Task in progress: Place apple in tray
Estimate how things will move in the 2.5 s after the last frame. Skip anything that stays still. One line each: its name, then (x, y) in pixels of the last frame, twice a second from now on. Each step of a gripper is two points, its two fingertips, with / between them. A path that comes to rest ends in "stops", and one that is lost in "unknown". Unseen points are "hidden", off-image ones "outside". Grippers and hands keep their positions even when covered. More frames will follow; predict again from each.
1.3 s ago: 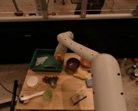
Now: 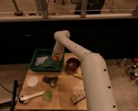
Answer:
red apple: (56, 59) (55, 59) (55, 59) (54, 59) (53, 59) (54, 61)
robot's right gripper: (56, 60)/(55, 59) (55, 60)/(55, 59) (55, 60)/(52, 59) (59, 62)/(49, 58) (59, 62)/(47, 57) (59, 61)/(47, 57)

